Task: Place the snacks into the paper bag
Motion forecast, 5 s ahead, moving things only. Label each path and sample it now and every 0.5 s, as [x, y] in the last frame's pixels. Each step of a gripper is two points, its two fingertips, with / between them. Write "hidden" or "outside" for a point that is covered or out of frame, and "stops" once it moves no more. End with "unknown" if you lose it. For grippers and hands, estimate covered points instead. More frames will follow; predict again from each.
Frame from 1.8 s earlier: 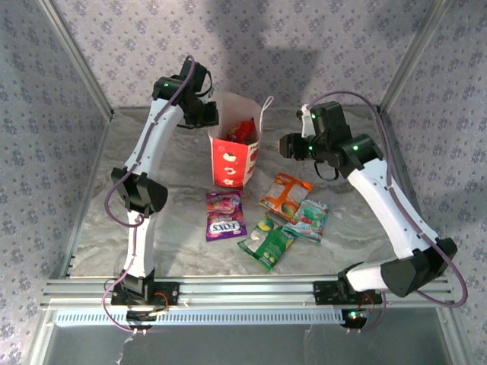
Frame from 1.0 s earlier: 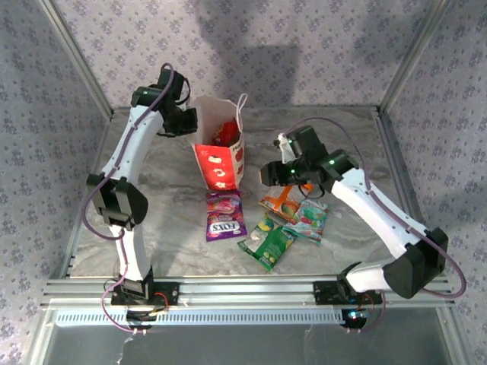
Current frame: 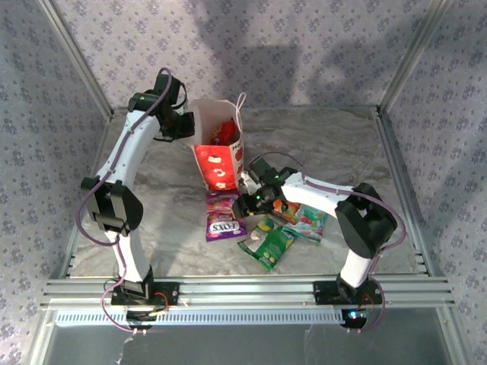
purple Fox's candy packet: [225, 216] [225, 216] [225, 216] [224, 216] [224, 216] [225, 216] [225, 215] [234, 215] [245, 215] [256, 214] [254, 210]
robot's right gripper: [236, 216]/[250, 213] [230, 223]/[244, 220] [229, 224]/[244, 221] [228, 223]/[243, 220] [234, 223]/[248, 219] [236, 224]/[244, 222] [238, 225]/[239, 224] [243, 218]/[243, 218] [251, 219]/[251, 219] [262, 212]/[262, 212] [263, 207]/[263, 207]

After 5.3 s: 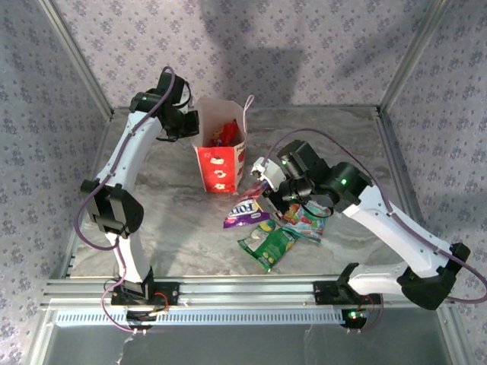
purple Fox's candy packet: [250, 206] [243, 197] [228, 171] [221, 143] [218, 123] [215, 109] [215, 105] [219, 109] [223, 106] [232, 105] [232, 110]
robot's right gripper: [257, 203]/[257, 203] [253, 192]/[253, 192] [239, 167]/[239, 167] [235, 137]/[235, 137] [232, 117]/[233, 117] [223, 104]/[223, 104] [224, 104]/[225, 104] [226, 107]/[226, 107] [229, 106]/[229, 106] [238, 103]/[238, 103] [238, 109]/[238, 109]

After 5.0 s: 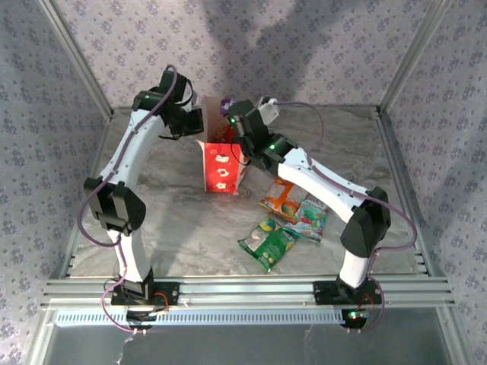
red and white paper bag: [224, 143] [224, 143] [224, 143] [226, 142] [226, 142] [226, 142] [223, 144] [220, 145] [215, 147] [210, 148] [208, 149]
purple Fox's candy packet: [232, 110] [231, 111] [228, 109] hidden hidden [225, 131] [223, 131] [221, 132] [216, 133] [211, 135] [208, 136]
robot's left gripper: [199, 131]/[200, 130] [200, 130]/[201, 130] [199, 131]/[200, 130] [200, 132]/[201, 131] [200, 132]/[201, 131] [200, 130]/[201, 130] [201, 127]/[202, 127] [194, 128]/[194, 128] [175, 136]/[176, 136] stops
robot's right gripper: [238, 109]/[238, 109] [236, 108]/[236, 108] [232, 104]/[234, 107] [227, 100]/[237, 114] [227, 94]/[240, 111] [228, 93]/[241, 107] [228, 98]/[244, 108] [248, 111]/[267, 117] [268, 117]/[287, 123] [271, 127]/[291, 132] [276, 139]/[296, 142]

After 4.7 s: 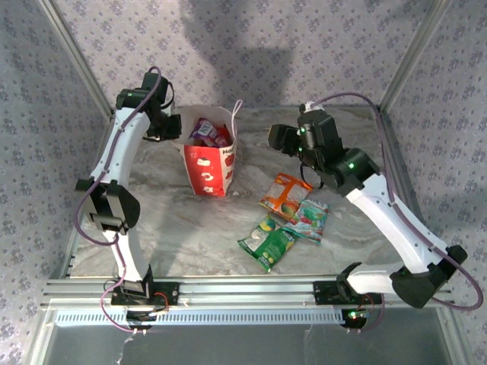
robot's right gripper: [275, 131]/[295, 135] [281, 150]/[301, 153] [313, 184]/[333, 193] [315, 210]/[333, 221] [312, 214]/[329, 226] [312, 223]/[329, 235] [306, 226]/[321, 239] [305, 223]/[321, 235] [306, 224]/[319, 233] [312, 222]/[316, 225] [315, 223]/[319, 226]

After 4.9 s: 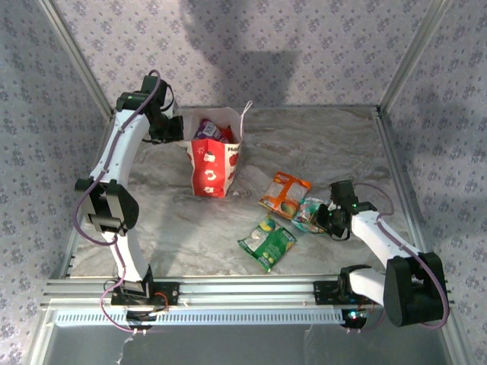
teal candy packet: [312, 216] [316, 217] [319, 213] [315, 189] [305, 159] [283, 137] [254, 118] [234, 113] [220, 117] [206, 122] [207, 125]
robot's left gripper: [179, 140]/[180, 140] [180, 139]/[181, 139] [182, 135]/[183, 134] [186, 132]/[187, 131] [185, 132]/[187, 132] [185, 132]/[187, 132] [186, 137]/[187, 136] [184, 136]/[186, 136] [182, 134]/[183, 133] stops
robot's right gripper: [314, 223]/[318, 225] [319, 224]/[323, 227] [323, 221]/[327, 223] [319, 201]/[323, 203] [309, 171]/[313, 172] [289, 146]/[293, 146] [266, 130]/[271, 130] [229, 113]/[233, 113] [220, 120]/[224, 119] [216, 127]/[220, 126] [218, 132]/[223, 131]

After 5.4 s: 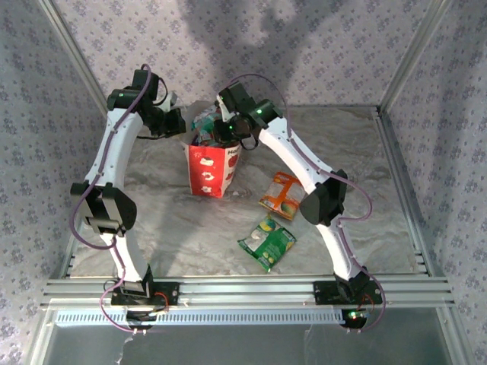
red and white paper bag: [212, 148] [212, 148] [213, 148] [213, 148] [213, 148] [213, 148] [213, 148] [213, 146] [220, 145] [228, 150] [224, 151]
teal candy packet: [208, 128] [206, 130] [206, 132] [207, 135] [208, 138] [209, 138] [209, 138] [208, 136] [216, 135] [225, 139] [216, 141]
robot's left gripper: [182, 132]/[184, 132] [183, 132]/[185, 132] [184, 133]/[186, 132] [183, 133]/[185, 132] [183, 133]/[185, 132] [182, 132]/[184, 132] [181, 133]/[184, 132] [180, 130]/[183, 130] [193, 125]/[193, 125] [191, 136]/[194, 135] [193, 129]/[201, 127]
robot's right gripper: [218, 137]/[222, 136] [213, 140]/[217, 140] [216, 142]/[220, 141] [215, 145]/[223, 142] [212, 133]/[224, 130] [228, 120]/[245, 117] [230, 120]/[248, 117] [237, 118]/[237, 118] [246, 101]/[246, 101] [248, 130]/[249, 130] [257, 126]/[257, 126]

